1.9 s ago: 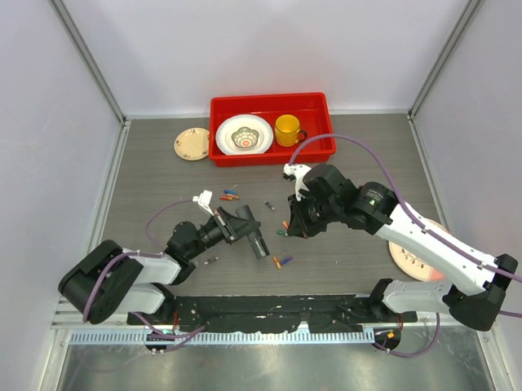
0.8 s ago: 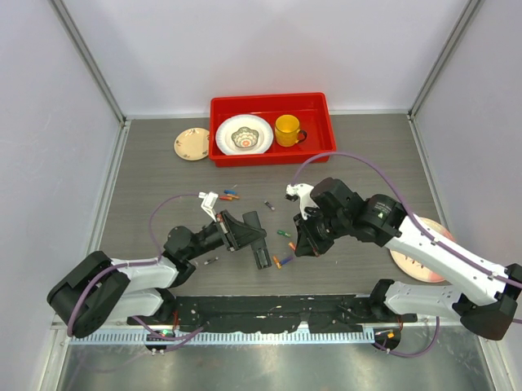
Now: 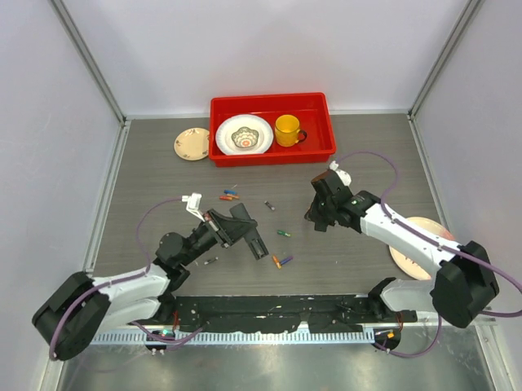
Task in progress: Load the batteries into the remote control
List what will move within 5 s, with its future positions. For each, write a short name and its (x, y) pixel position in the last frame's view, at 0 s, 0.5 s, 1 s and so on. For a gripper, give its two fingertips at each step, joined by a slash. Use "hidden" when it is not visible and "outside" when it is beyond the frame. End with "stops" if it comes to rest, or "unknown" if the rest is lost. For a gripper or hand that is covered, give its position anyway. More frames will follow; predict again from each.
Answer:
black remote control: (250, 231) (237, 234) (236, 235) (235, 237) stops
robot's left gripper: (255, 221)/(256, 222) (242, 223)/(243, 223) (240, 227)/(241, 228) stops
robot's right gripper: (307, 218)/(308, 218) (295, 214)/(296, 213) (308, 217)/(309, 216) (299, 215)/(299, 214) (299, 220)/(299, 214) (290, 213)/(296, 190) (280, 185)/(305, 185) (291, 213)/(315, 216) (286, 217)/(309, 219) (287, 217)/(308, 218) (287, 215)/(306, 215)

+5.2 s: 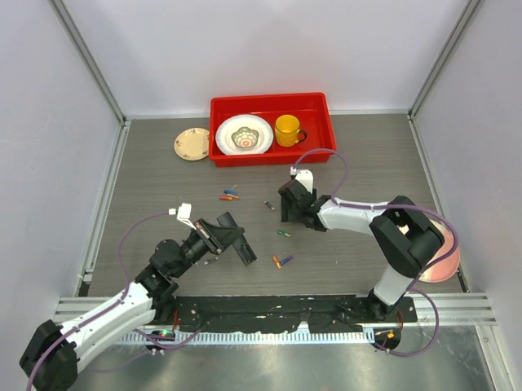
robot's right gripper: (288, 215)/(305, 214) (288, 215)/(305, 214) (289, 218)/(306, 216) (290, 219)/(303, 217) (292, 215)/(303, 206) (307, 219)/(306, 206) (299, 236)/(298, 223) (295, 239)/(297, 215) (277, 172)/(301, 167) (295, 218)/(304, 220) (298, 226)/(307, 227)

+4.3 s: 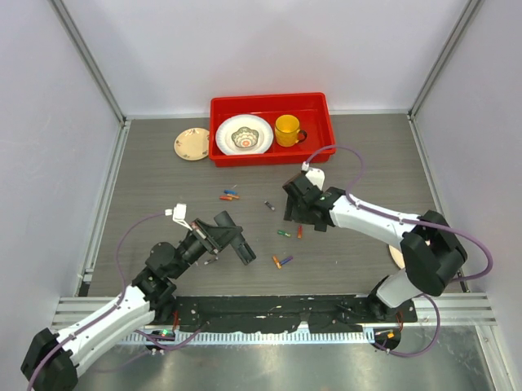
black remote control: (235, 238) (236, 238) (237, 239) (237, 239) (247, 242) (264, 229) (264, 222) (265, 223) stops
red-orange battery: (299, 232) (300, 233) (301, 233) (302, 234) hidden (288, 231) (272, 239) (273, 239) (273, 239) hidden hidden
robot's left gripper: (240, 227)/(241, 227) (242, 229)/(243, 229) (242, 229)/(242, 228) (242, 230)/(243, 229) (253, 233)/(254, 233) (270, 219)/(270, 218) (271, 212)/(272, 211) (271, 211)/(271, 210) (273, 214)/(273, 213) stops
robot's right gripper: (291, 215)/(306, 218) (297, 223)/(306, 224) (298, 226)/(306, 227) (302, 227)/(303, 227) (298, 206)/(300, 206) (284, 217)/(285, 217) (268, 227)/(269, 226) (270, 228)/(271, 227) (270, 226)/(271, 225) (270, 230)/(271, 229) (270, 234)/(271, 234)

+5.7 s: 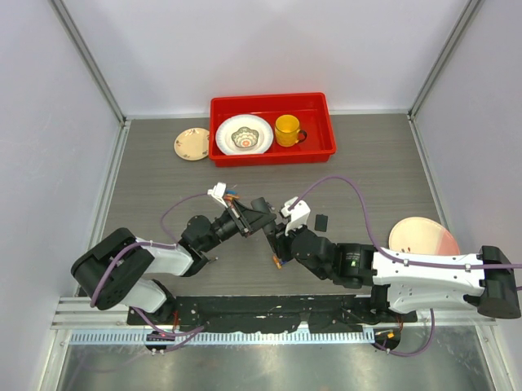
robot's right gripper: (269, 236)/(273, 233) (265, 234)/(274, 229) (266, 231)/(282, 223) (276, 219)/(296, 217) (270, 230)/(285, 230) (269, 224)/(282, 226) (269, 227)/(280, 230) (269, 228)/(279, 230) (269, 228)/(279, 231) (270, 226)/(281, 229) (278, 229)/(291, 230)

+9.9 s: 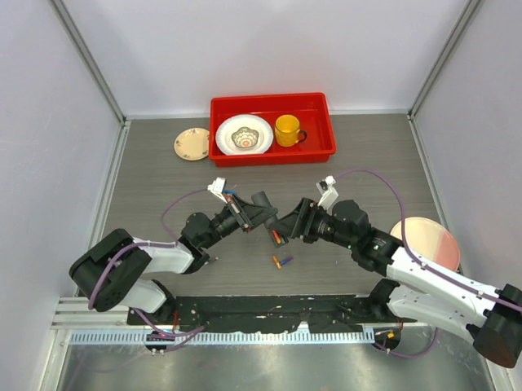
robot's right gripper: (271, 225)/(283, 228) (271, 225)/(281, 228) (272, 227)/(281, 230) (272, 228)/(280, 230) (272, 229)/(277, 231) (271, 230)/(278, 232) (273, 223)/(284, 223) (287, 227)/(300, 224) (286, 225)/(299, 222) (282, 229)/(295, 226) (280, 231)/(294, 227)

